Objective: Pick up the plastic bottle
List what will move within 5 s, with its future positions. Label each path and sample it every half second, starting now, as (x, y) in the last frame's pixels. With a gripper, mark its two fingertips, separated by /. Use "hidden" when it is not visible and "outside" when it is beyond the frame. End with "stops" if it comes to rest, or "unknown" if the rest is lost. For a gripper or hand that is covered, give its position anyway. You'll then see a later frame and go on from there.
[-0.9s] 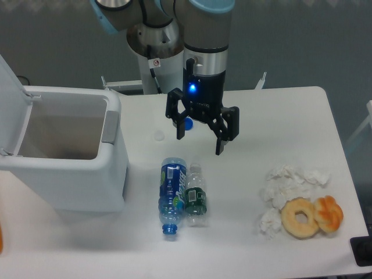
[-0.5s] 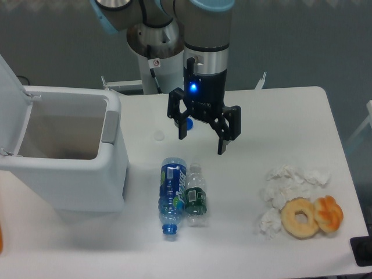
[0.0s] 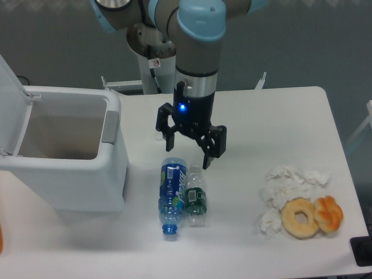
gripper: (204, 168)/(170, 151) (207, 177)/(175, 160) (213, 185)/(182, 169) (233, 194)/(199, 184) (235, 201)/(202, 193) (231, 204)/(200, 195) (229, 206)/(198, 197) (225, 208)/(195, 199) (223, 210)/(193, 201) (219, 216)/(188, 208) (216, 212)/(185, 204)

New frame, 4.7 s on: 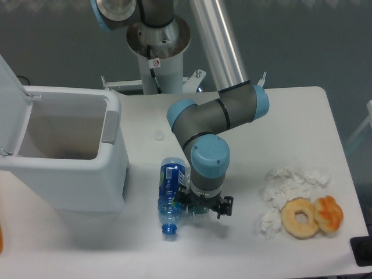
clear bottle with green label: (197, 196) (197, 196) (198, 196) (198, 196) (199, 196) (199, 196) (199, 196) (199, 196) (202, 196) (210, 196) (216, 197)
gripper: (218, 216)/(187, 208) (217, 211)/(186, 205) (216, 210)/(185, 207) (216, 211)/(185, 208) (218, 212)/(188, 209) (215, 212)/(188, 210) (211, 211)/(189, 209) (211, 212)/(190, 210) (214, 212)/(192, 209) (222, 209)/(199, 205) (230, 210)/(205, 204)

